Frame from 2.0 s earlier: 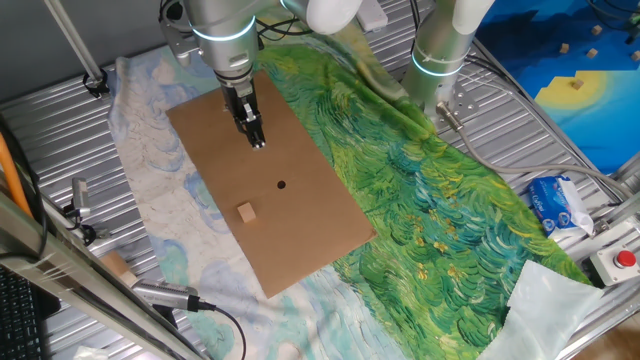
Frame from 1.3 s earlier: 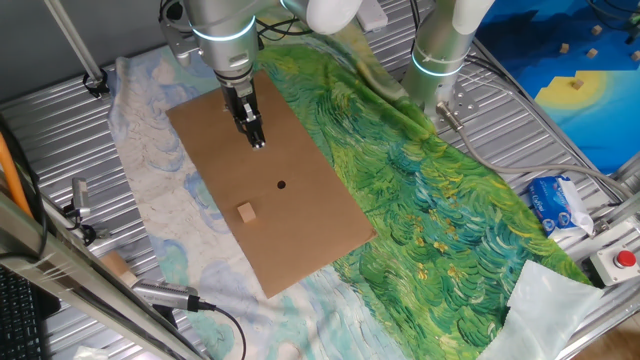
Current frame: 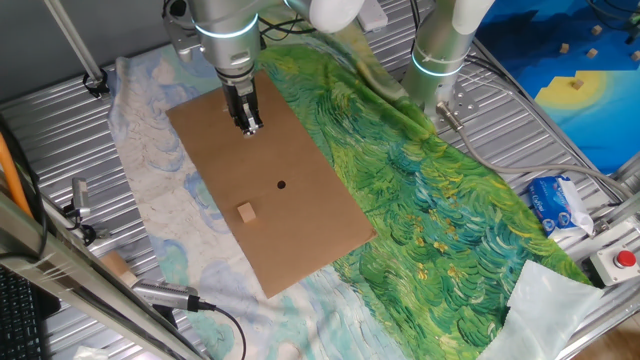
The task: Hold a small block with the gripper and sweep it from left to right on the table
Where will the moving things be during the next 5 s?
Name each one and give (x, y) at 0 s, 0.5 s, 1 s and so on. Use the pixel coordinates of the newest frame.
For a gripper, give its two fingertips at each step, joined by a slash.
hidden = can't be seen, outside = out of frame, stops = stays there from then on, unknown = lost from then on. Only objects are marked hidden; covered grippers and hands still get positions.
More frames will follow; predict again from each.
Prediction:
gripper: (248, 136)/(248, 136) (248, 137)/(248, 137) (240, 147)/(240, 147) (226, 159)/(226, 159) (219, 168)/(219, 168) (216, 175)/(216, 175) (218, 179)/(218, 179) (223, 174)/(223, 174) stops

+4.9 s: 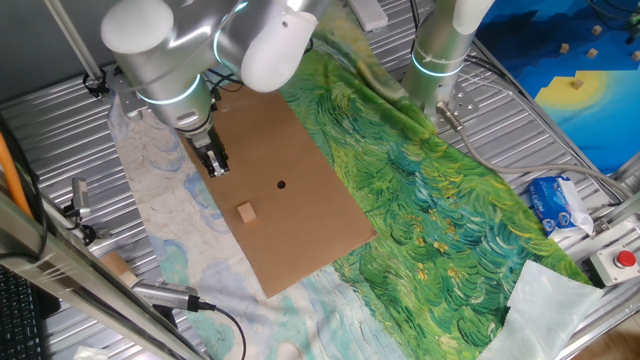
gripper: (223, 173)/(223, 173) (224, 173)/(224, 173) (223, 173)/(223, 173) (223, 173)/(223, 173) (223, 174)/(223, 174) (215, 178)/(215, 178) (214, 193)/(214, 193) (212, 213)/(212, 213) (217, 214)/(217, 214) (225, 204)/(225, 204) (227, 205)/(227, 205)

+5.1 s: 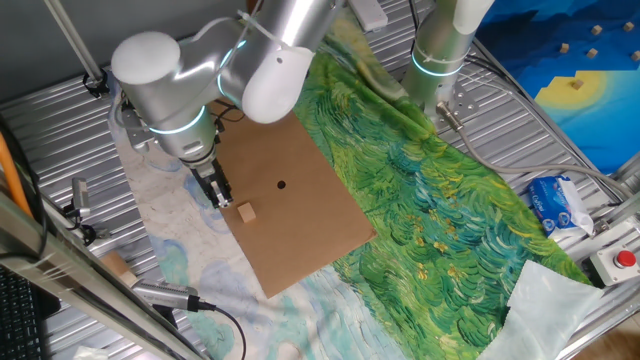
gripper: (227, 207)/(227, 207) (226, 211)/(226, 211) (226, 211)/(226, 211) (226, 212)/(226, 212) (227, 211)/(227, 211) (226, 211)/(226, 211) (232, 213)/(232, 213) (239, 209)/(239, 209) (241, 212)/(241, 212) (242, 213)/(241, 211) (247, 219)/(239, 206)

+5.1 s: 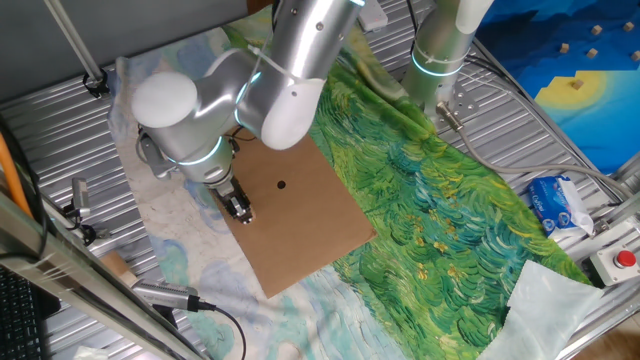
small wooden block: (247, 212) (247, 212) (247, 212) (248, 210) (251, 204) (255, 198) stops
gripper: (248, 220)/(240, 207) (251, 223)/(244, 210) (250, 221)/(245, 212) (253, 209)/(249, 201) (253, 200)/(248, 192) (258, 200)/(253, 192) stops

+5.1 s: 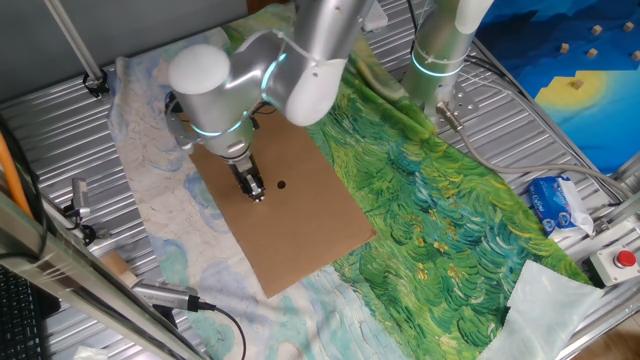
small wooden block: (256, 195) (257, 195) (256, 195) (255, 196) (254, 196) (254, 196) (254, 193) (255, 181) (256, 164) (251, 149) (249, 143)
gripper: (258, 200)/(253, 192) (258, 200)/(254, 192) (257, 201)/(253, 193) (257, 201)/(253, 193) (257, 201)/(253, 193) (257, 201)/(253, 193) (257, 200)/(253, 192) (257, 187)/(253, 179) (259, 169)/(255, 161) (252, 155)/(247, 149) (250, 151)/(245, 145)

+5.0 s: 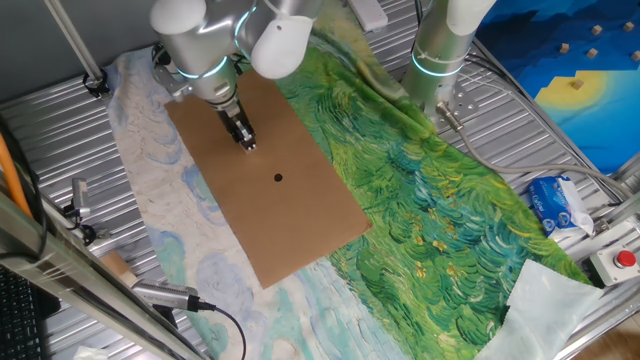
gripper: (250, 151)/(245, 145) (250, 151)/(245, 144) (250, 151)/(245, 144) (251, 154)/(244, 146) (252, 155)/(241, 141) (254, 156)/(234, 132) (253, 156)/(235, 132) (246, 151)/(235, 136) (240, 149)/(229, 136) (240, 151)/(224, 132) (237, 153)/(224, 135)

